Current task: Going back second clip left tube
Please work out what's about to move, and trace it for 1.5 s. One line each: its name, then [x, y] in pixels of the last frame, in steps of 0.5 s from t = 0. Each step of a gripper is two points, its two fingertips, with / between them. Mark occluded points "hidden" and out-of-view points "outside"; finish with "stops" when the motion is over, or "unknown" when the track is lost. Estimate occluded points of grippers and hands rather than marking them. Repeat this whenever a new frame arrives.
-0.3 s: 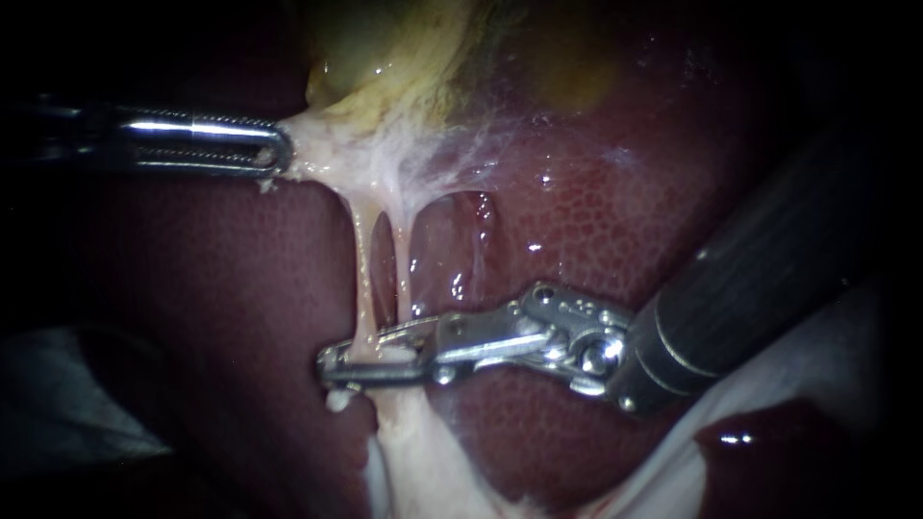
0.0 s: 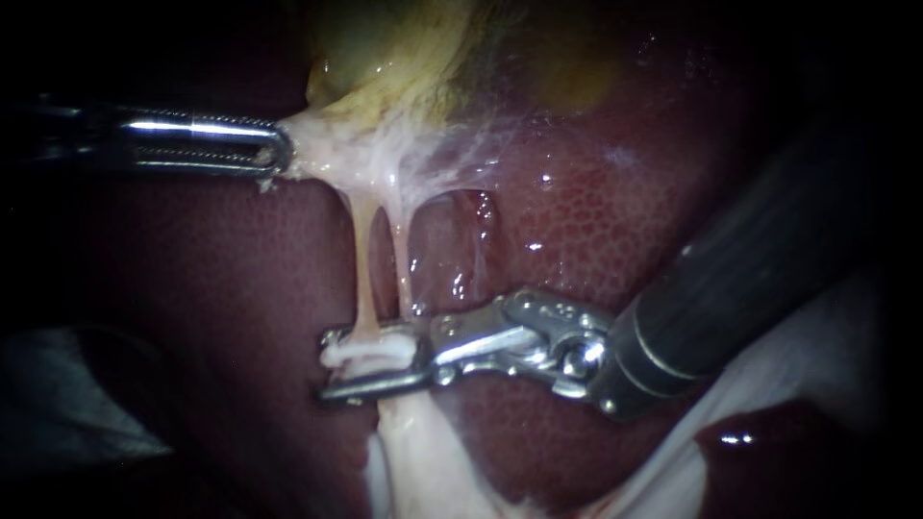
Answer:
white surgical clip: [369, 355] [382, 332] [378, 339] [378, 339]
right gripper: [325, 340]/[317, 394] [355, 281]/[342, 347] [447, 280]/[438, 368] [548, 255]/[547, 342]

